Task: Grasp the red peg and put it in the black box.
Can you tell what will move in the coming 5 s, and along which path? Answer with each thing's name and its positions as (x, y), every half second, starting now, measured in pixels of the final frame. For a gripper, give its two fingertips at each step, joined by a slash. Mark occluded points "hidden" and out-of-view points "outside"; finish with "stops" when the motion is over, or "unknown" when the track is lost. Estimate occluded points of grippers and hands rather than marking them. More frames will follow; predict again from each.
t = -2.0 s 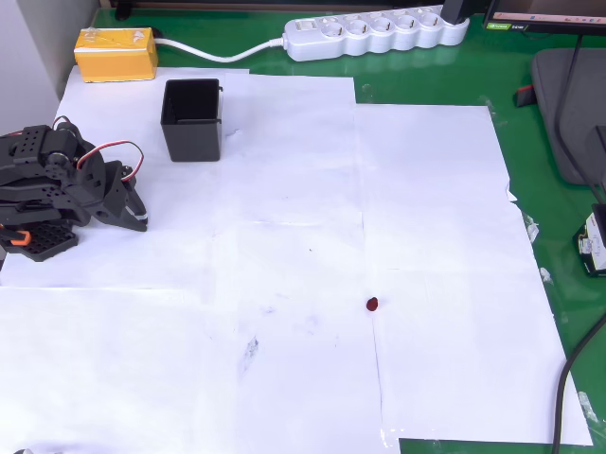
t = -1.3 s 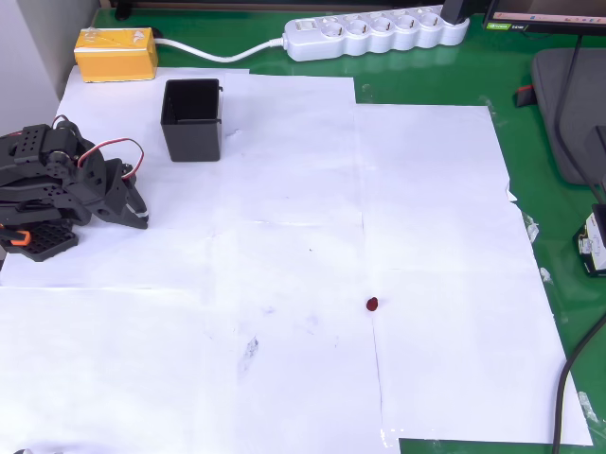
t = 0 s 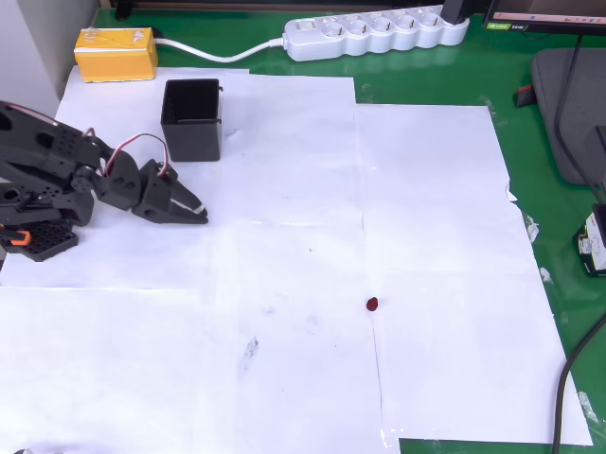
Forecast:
black robot gripper: (206, 221)/(206, 215) (211, 235)/(212, 227) (227, 246)/(227, 239) (260, 255)/(264, 237) (270, 260)/(276, 221) (283, 277)/(288, 223) (288, 290)/(295, 233) (284, 307)/(296, 245) (283, 313)/(294, 251) (287, 314)/(295, 252) (313, 315)/(319, 251)

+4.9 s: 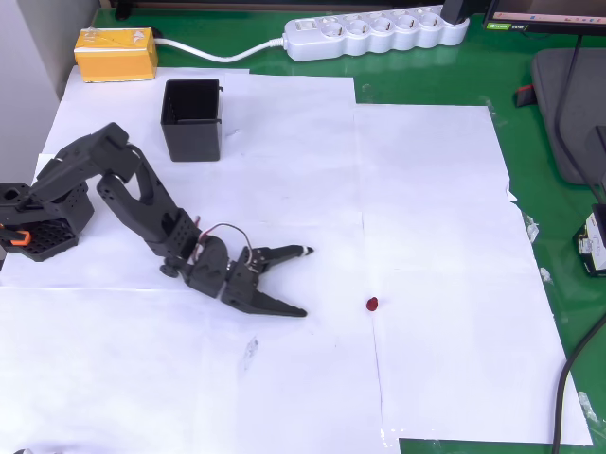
black robot gripper: (306, 314)/(312, 251) (340, 319)/(343, 254) (361, 323)/(363, 257) (366, 320)/(367, 255) (371, 318)/(371, 253) (375, 316)/(375, 251) (376, 316)/(376, 251) (377, 317)/(377, 251) (376, 317)/(379, 261) (376, 317)/(381, 270) (376, 316)/(382, 284)

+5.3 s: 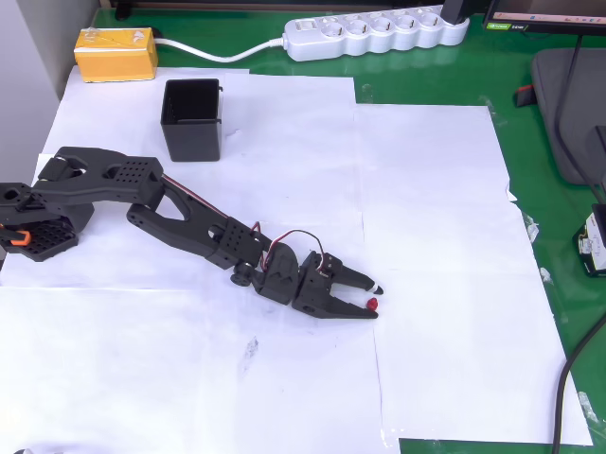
small red peg: (372, 304) (372, 304) (372, 304) (375, 302) (390, 273) (370, 195) (304, 108) (228, 75) (190, 87) (190, 94) (188, 108)
black robot gripper: (377, 315)/(383, 292) (377, 313)/(381, 297) (377, 313)/(380, 299) (380, 312)/(382, 298) (396, 282)/(397, 269) (374, 205)/(376, 191) (307, 119)/(310, 105) (229, 86)/(233, 73) (186, 98)/(192, 86) (184, 104)/(191, 94) (184, 110)/(194, 93)

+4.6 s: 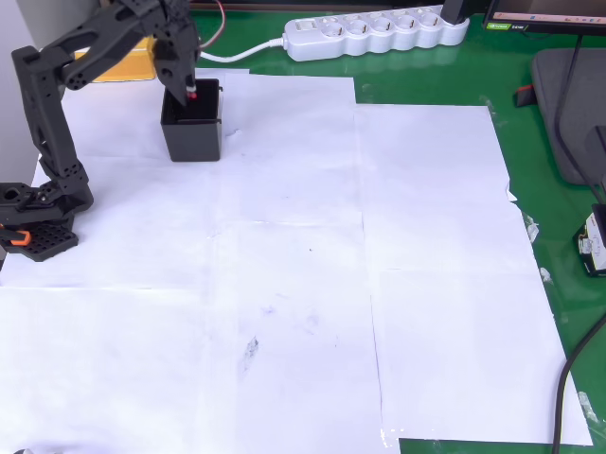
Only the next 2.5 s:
small red peg: (191, 96) (188, 111) (186, 121) hidden hidden hidden
black robot gripper: (185, 106)/(192, 96) (183, 111)/(194, 93) (184, 112)/(195, 92) (189, 107)/(196, 93) (186, 110)/(190, 101) (177, 119)/(180, 112)

